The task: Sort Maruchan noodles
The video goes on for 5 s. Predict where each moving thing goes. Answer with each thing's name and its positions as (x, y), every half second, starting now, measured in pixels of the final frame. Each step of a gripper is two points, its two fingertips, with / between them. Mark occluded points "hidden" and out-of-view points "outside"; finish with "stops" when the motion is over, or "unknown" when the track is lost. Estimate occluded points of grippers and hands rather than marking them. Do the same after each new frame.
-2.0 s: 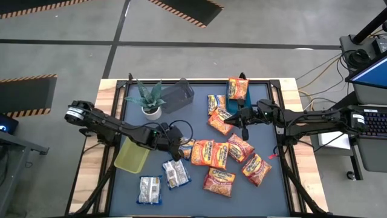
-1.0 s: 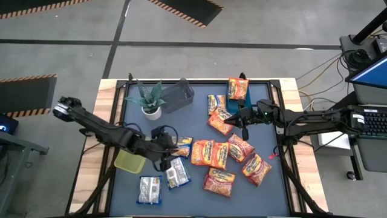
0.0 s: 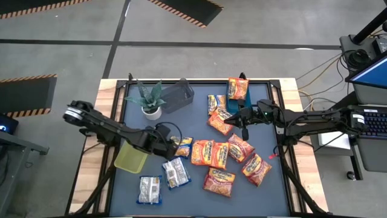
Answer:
blue and yellow noodle packet: (182, 147) (182, 147) (182, 147) (182, 147) (184, 148) (179, 149) (163, 150) (146, 154) (139, 150) (136, 147) (136, 148)
robot's left gripper: (166, 135)/(173, 140) (169, 138)/(175, 142) (172, 139)/(175, 141) (174, 141)/(174, 141) (180, 143)/(180, 143) (176, 144)/(176, 144) (155, 143)/(155, 143) (141, 148)/(141, 148) (133, 143)/(133, 143) (134, 139)/(134, 139) (142, 143)/(142, 143)

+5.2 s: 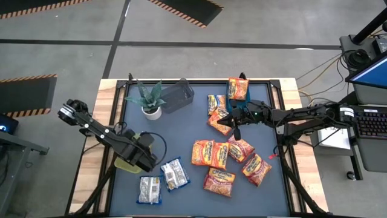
robot's left gripper: (145, 145)/(145, 145) (152, 149)/(152, 149) (155, 148)/(159, 152) (160, 150)/(163, 155) (162, 148)/(165, 153) (147, 142)/(152, 147) (150, 143)/(154, 148) (167, 146)/(170, 152) (167, 144)/(171, 150) (171, 144)/(174, 149) (174, 138)/(177, 144)

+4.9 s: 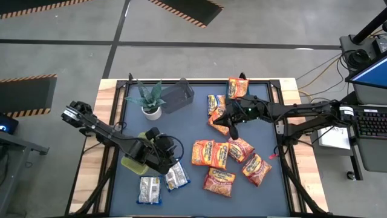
orange noodle packet: (203, 152) (203, 152) (203, 152) (203, 152) (203, 152) (203, 153) (203, 153) (202, 153) (201, 152) (200, 148) (212, 135)
robot's left gripper: (173, 139)/(176, 145) (185, 138)/(187, 145) (193, 145)/(193, 151) (194, 155)/(194, 156) (195, 158)/(195, 158) (196, 161)/(196, 161) (196, 162)/(196, 162) (196, 162)/(196, 162) (196, 162)/(196, 162) (194, 160)/(194, 160) (197, 150)/(197, 150)
robot's right gripper: (213, 124)/(213, 124) (216, 142)/(216, 142) (215, 154)/(215, 154) (213, 144)/(213, 144) (218, 139)/(218, 139) (216, 145)/(219, 141) (210, 142)/(216, 136) (203, 149)/(207, 144) (199, 152)/(200, 149) (200, 147)/(200, 145) (213, 135)/(212, 131)

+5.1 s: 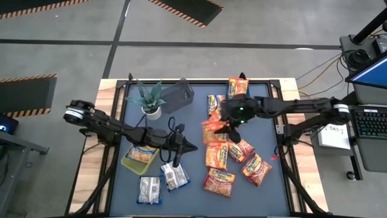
orange noodle packet: (215, 133) (221, 124) (220, 116) (215, 118) (211, 117) (210, 114) (207, 114) (205, 114) (211, 111) (230, 97) (239, 95)
robot's left gripper: (198, 149)/(198, 149) (201, 132)/(202, 136) (203, 114)/(204, 122) (204, 116)/(205, 125) (206, 116)/(207, 124) (206, 114)/(206, 119) (204, 113)/(205, 117) (204, 112)/(205, 118) (201, 108)/(204, 119) (198, 105)/(200, 116) (197, 106)/(200, 117)
robot's right gripper: (215, 132)/(215, 129) (223, 124)/(222, 120) (220, 116)/(220, 113) (215, 118)/(215, 114) (210, 120)/(210, 116) (211, 117)/(211, 110) (212, 117)/(213, 108) (210, 115)/(210, 112) (217, 110)/(217, 108) (236, 92)/(236, 90) (240, 94)/(240, 93)

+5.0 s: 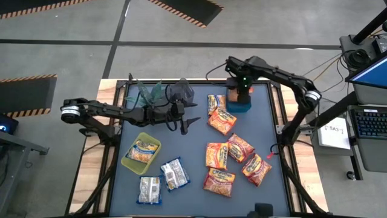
orange noodle packet: (239, 95) (238, 96) (238, 95) (238, 94) (238, 94) (237, 92) (236, 91) (234, 90) (234, 90) (234, 93) (234, 93)
robot's right gripper: (240, 94)/(240, 93) (238, 97)/(238, 94) (238, 93)/(238, 88) (235, 91)/(236, 88) (237, 102)/(237, 102) (235, 96)/(235, 96) (234, 95)/(234, 95) (234, 97)/(234, 97) (233, 91)/(233, 91) (237, 86)/(237, 86) (229, 98)/(229, 98)

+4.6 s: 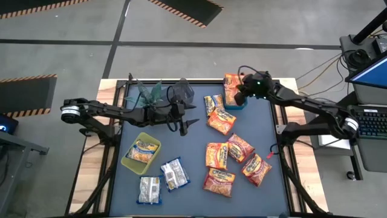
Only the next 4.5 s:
red noodle packet: (240, 148) (240, 148) (240, 148) (240, 148) (240, 148) (239, 147) (237, 147) (234, 142) (221, 116) (209, 107)
robot's left gripper: (196, 108)/(199, 119) (196, 108)/(199, 119) (193, 115)/(195, 126) (193, 120)/(194, 130) (192, 122)/(193, 133) (192, 122)/(194, 133) (195, 118)/(197, 129) (197, 117)/(198, 128) (200, 116)/(201, 127) (197, 106)/(201, 117)
robot's right gripper: (236, 87)/(236, 87) (227, 100)/(227, 100) (226, 113)/(226, 113) (245, 139)/(245, 139) (248, 146)/(252, 142) (241, 151)/(246, 145) (241, 148)/(243, 146) (241, 143)/(242, 141) (227, 117)/(228, 115) (214, 108)/(215, 106)

